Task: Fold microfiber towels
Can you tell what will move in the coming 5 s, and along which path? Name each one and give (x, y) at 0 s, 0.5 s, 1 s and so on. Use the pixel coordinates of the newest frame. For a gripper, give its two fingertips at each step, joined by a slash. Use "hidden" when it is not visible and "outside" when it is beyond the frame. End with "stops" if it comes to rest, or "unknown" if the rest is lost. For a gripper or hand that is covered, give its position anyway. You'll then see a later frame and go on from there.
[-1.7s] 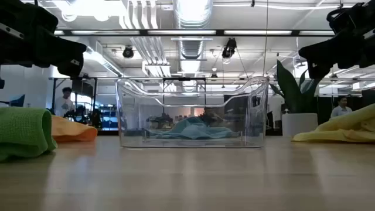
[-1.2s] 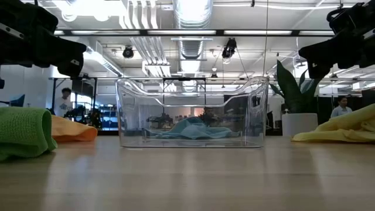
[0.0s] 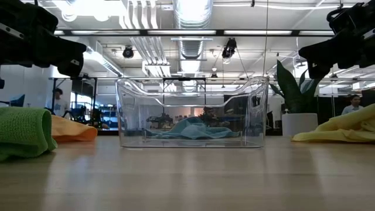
robot's right gripper: (299, 54)/(298, 54) (298, 41)/(298, 42) (286, 48)/(286, 49) (268, 19)/(268, 20) (205, 2)/(205, 7) (216, 13)/(217, 25) (213, 9)/(212, 27) (180, 52)/(180, 64) (174, 100)/(176, 100) (190, 107)/(190, 107) (191, 110)/(191, 110)

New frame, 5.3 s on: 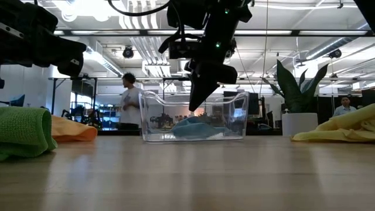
robot's right gripper: (191, 111)/(191, 111) (176, 87)/(176, 85) (155, 15)/(155, 23) outside (254, 32)/(229, 39) outside/(321, 65) outside outside outside outside (214, 12)/(214, 12)

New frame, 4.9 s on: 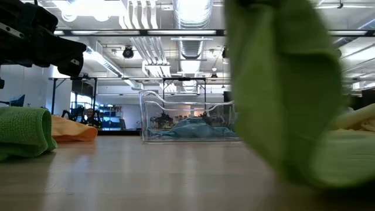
light green microfiber towel with tag: (299, 103) (266, 107) (232, 111) (213, 110) (197, 109) (184, 109) (180, 111) (144, 102) (137, 100) (164, 109) (166, 109)
robot's left gripper: (84, 58)/(84, 58) (84, 58)/(84, 58) (84, 58)/(84, 58) (84, 58)/(84, 58) (84, 58)/(84, 58) (84, 58)/(84, 58) (84, 58)/(84, 58) (85, 54)/(85, 54) (79, 15)/(79, 15) (103, 61)/(101, 59) (129, 76)/(123, 70)
robot's right gripper: (236, 8)/(236, 8) (194, 28)/(194, 28) (195, 29)/(195, 29) (192, 31)/(192, 31) (177, 21)/(177, 21) (169, 17)/(169, 17) (165, 20)/(165, 20) outside (140, 24)/(141, 24) (151, 46)/(151, 46) (157, 48)/(157, 48)

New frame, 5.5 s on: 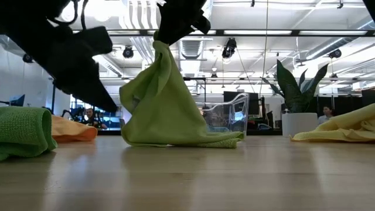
light green microfiber towel with tag: (168, 110) (169, 110) (170, 111) (170, 111) (169, 110) (169, 110) (174, 108) (180, 105) (162, 76) (130, 87) (126, 98)
robot's left gripper: (114, 110)/(116, 110) (126, 57)/(129, 57) (128, 66)/(131, 65) (126, 71)/(134, 70) (125, 82)/(130, 81) (149, 89)/(152, 97) (165, 86)/(177, 96) (169, 68)/(169, 68) (141, 7)/(141, 7) outside outside
robot's right gripper: (159, 50)/(159, 50) (160, 49)/(160, 49) (159, 49)/(159, 49) (158, 48)/(159, 48) (154, 45)/(154, 45) (154, 45)/(154, 45) (154, 45)/(154, 45) (165, 51)/(165, 51) (168, 18)/(170, 20) (193, 1)/(198, 9) (206, 51)/(211, 54)

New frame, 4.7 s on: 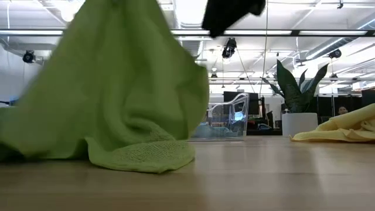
light green microfiber towel with tag: (117, 97) (132, 100) (125, 98) (117, 97) (114, 98) (122, 99) (128, 101) (133, 103) (135, 104) (138, 106) (167, 92)
robot's left gripper: outside outside outside outside outside outside outside outside outside (116, 0)/(116, 0) outside
robot's right gripper: (205, 35)/(211, 41) (194, 35)/(202, 37) (190, 40)/(200, 46) (163, 39)/(173, 44) (183, 54)/(192, 58) outside/(135, 11) (227, 132)/(228, 124) (193, 110)/(203, 109) (180, 139)/(202, 138) (202, 140)/(203, 139) (211, 69)/(211, 69)

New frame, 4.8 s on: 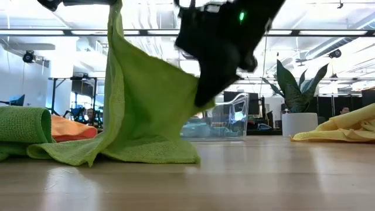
light green microfiber towel with tag: (139, 107) (207, 69) (226, 26) (199, 114) (199, 120) (190, 102) (185, 83) (237, 59) (221, 106) (213, 131) (221, 129)
robot's left gripper: outside outside outside (126, 42)/(126, 42) (129, 56)/(129, 56) (141, 7)/(141, 7) outside outside (139, 53)/(139, 53) (135, 69)/(135, 69) (121, 77)/(121, 77)
robot's right gripper: (198, 104)/(199, 104) outside outside (269, 78)/(269, 78) (259, 82)/(259, 82) (257, 64)/(257, 64) (307, 9)/(307, 9) outside (286, 81)/(286, 81) (294, 100)/(294, 100) (334, 105)/(334, 105)

